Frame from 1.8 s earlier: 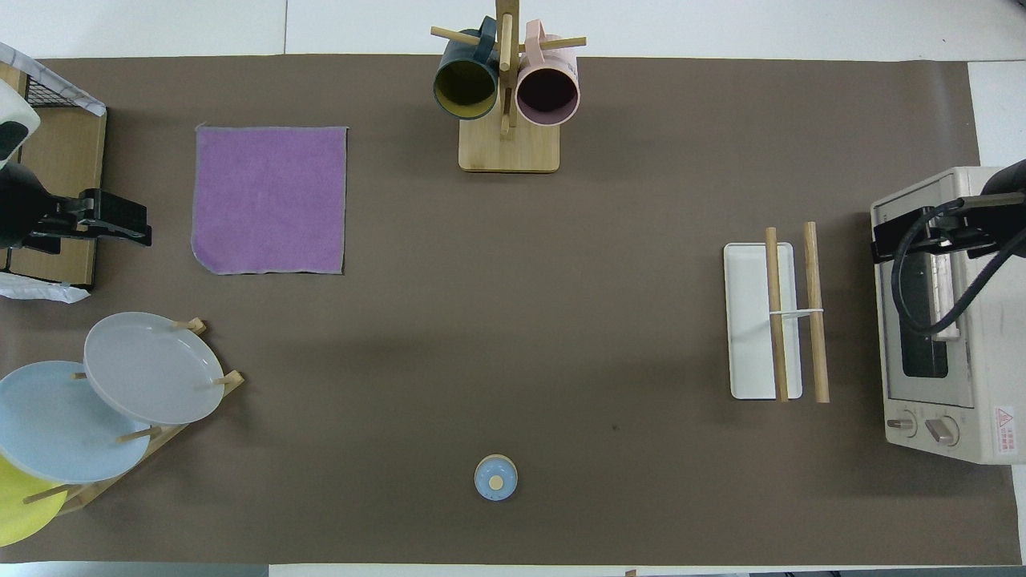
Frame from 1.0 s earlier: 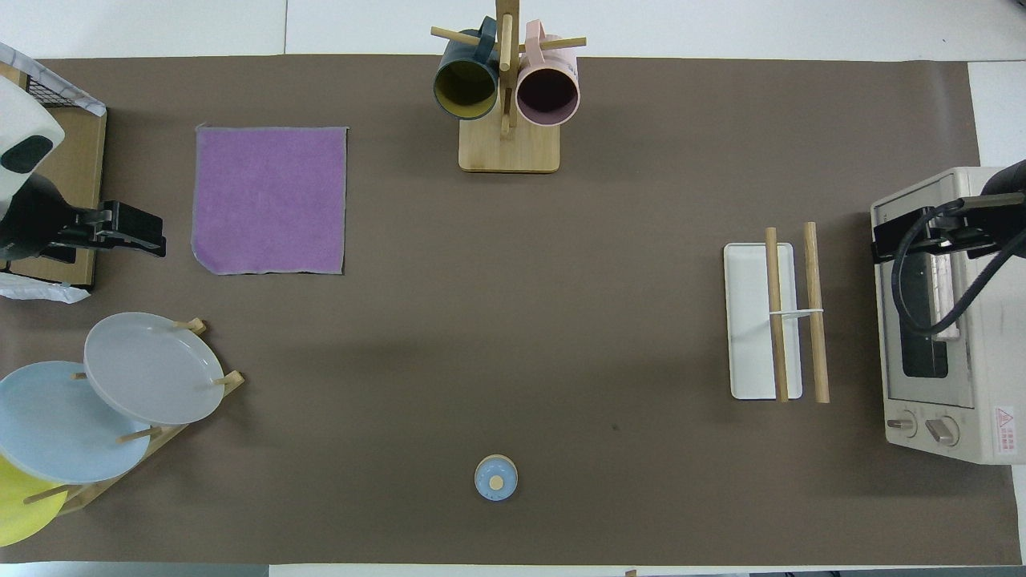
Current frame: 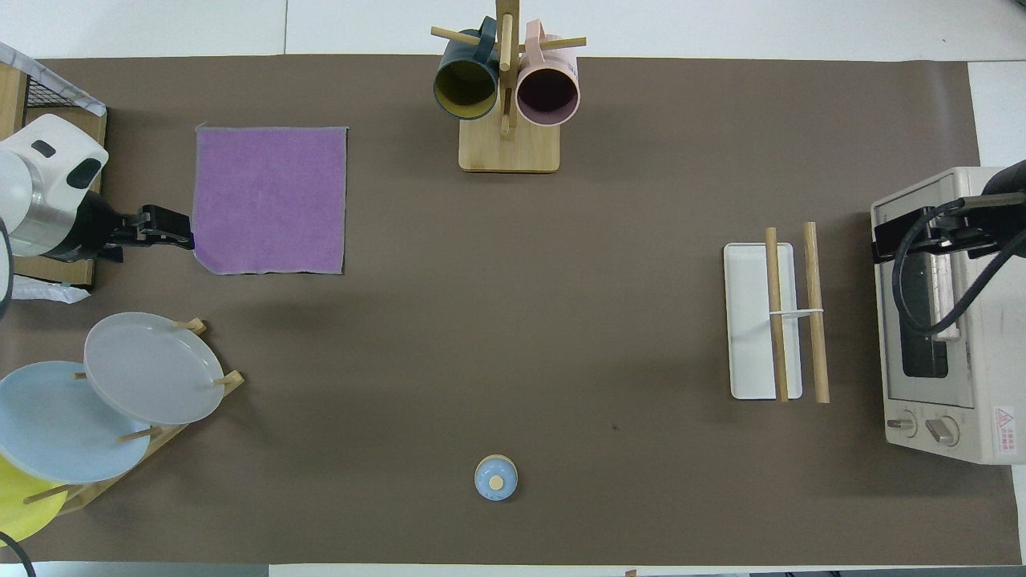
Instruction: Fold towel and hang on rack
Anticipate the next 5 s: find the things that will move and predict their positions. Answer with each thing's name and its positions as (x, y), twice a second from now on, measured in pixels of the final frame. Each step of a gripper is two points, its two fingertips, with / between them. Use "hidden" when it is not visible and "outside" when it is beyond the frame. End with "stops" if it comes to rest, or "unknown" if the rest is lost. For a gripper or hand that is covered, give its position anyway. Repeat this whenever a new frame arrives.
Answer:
purple and grey towel: (269, 200) (269, 200) (269, 200) (269, 200) (269, 200) (269, 200) (271, 202) (301, 211) (312, 218) stops
robot's left gripper: (191, 237)/(130, 253) (210, 237)/(160, 258) (210, 237)/(176, 254) (203, 244)/(186, 252) (196, 250)/(186, 256) (188, 256)/(187, 256) (189, 234)/(188, 234) (286, 243)/(285, 243) (313, 270)/(311, 270) (317, 264)/(273, 262) (271, 239)/(220, 249)

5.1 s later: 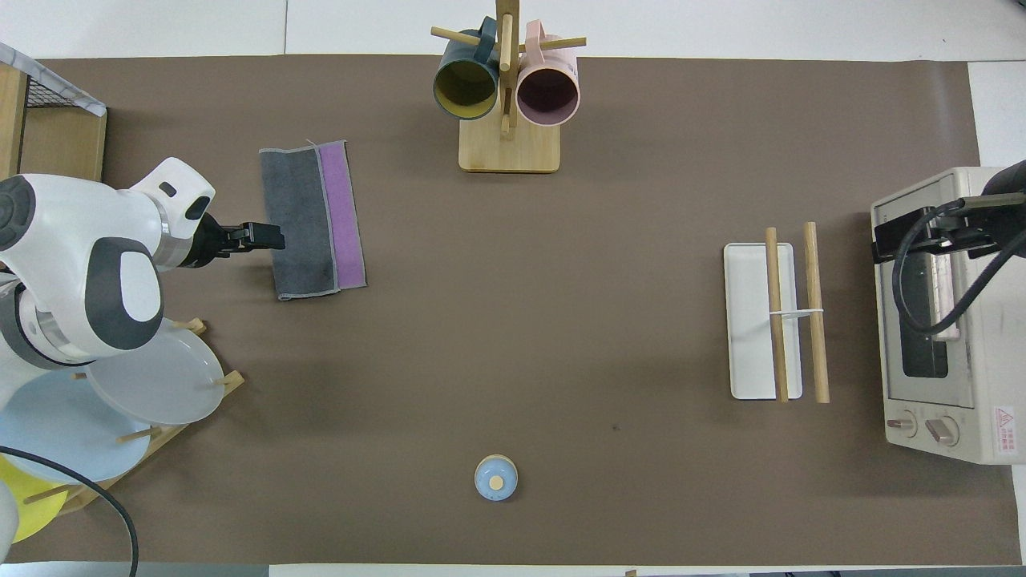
purple and grey towel: (313, 220) (313, 220) (313, 220) (313, 220) (313, 216) (307, 219) (335, 220) (387, 220) (442, 220) (458, 218) (454, 216)
robot's left gripper: (272, 238)/(223, 248) (288, 239)/(244, 250) (288, 239)/(255, 248) (279, 244)/(276, 245) (279, 238)/(278, 239) (281, 210)/(280, 211) (317, 190)/(317, 192) (403, 180)/(403, 182) (438, 181)/(439, 183) stops
robot's right gripper: (968, 246)/(879, 251) (968, 246)/(879, 251) (968, 246)/(879, 251) (968, 246)/(879, 251) (968, 246)/(879, 251) (941, 239)/(855, 245) (820, 268)/(761, 224) (613, 233)/(604, 147) (515, 234)/(523, 147) (490, 218)/(498, 141) (465, 197)/(468, 160)

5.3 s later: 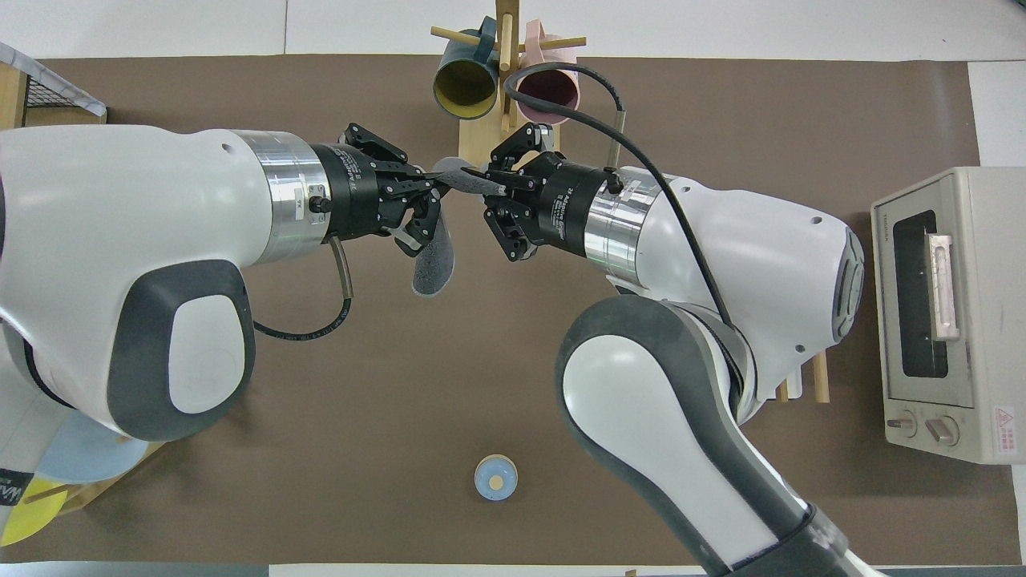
purple and grey towel: (452, 215) (462, 200) (531, 263) (669, 300) (757, 312) (787, 308) (799, 309) (793, 313) stops
robot's left gripper: (435, 180)/(437, 182) (419, 171)/(449, 216) (347, 168)/(374, 246) (243, 150)/(243, 229) (180, 193)/(121, 241) (140, 239)/(58, 255) (158, 251)/(75, 263) (163, 249)/(80, 260) (167, 249)/(83, 259) (157, 248)/(74, 260) (157, 248)/(74, 260)
robot's right gripper: (466, 175)/(466, 173) (461, 181)/(461, 179) (537, 241)/(536, 240) (694, 285)/(693, 284) (800, 312)/(799, 312) (853, 308)/(851, 308) (870, 310)/(868, 310) (890, 307)/(850, 311) (938, 287)/(861, 294) (984, 259)/(898, 267) (971, 239)/(883, 248)

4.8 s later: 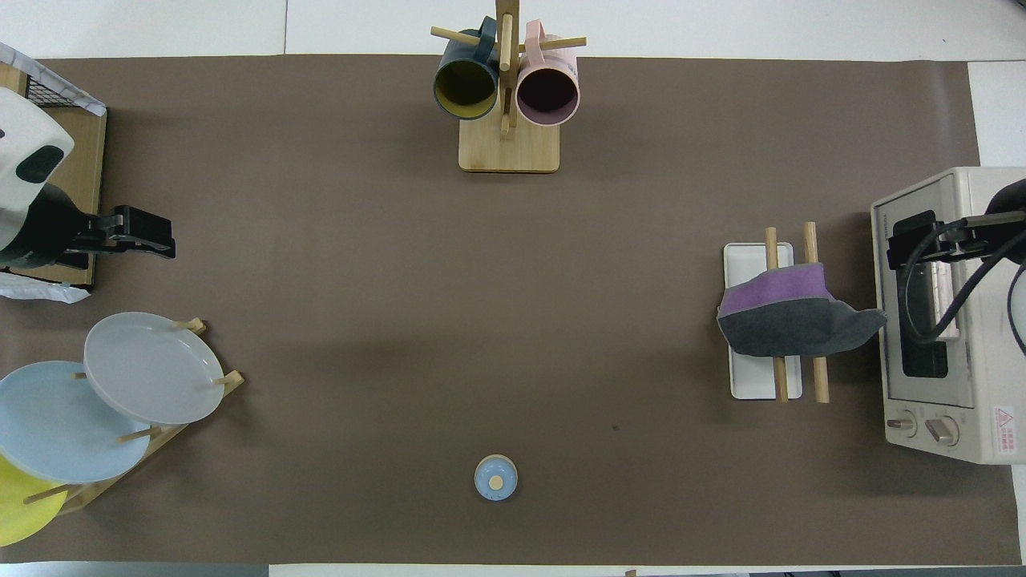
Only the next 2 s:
robot's right gripper: (981, 247)/(895, 255) (971, 241)/(882, 249) (976, 243)/(887, 249) (982, 236)/(892, 242) (972, 230)/(881, 238)

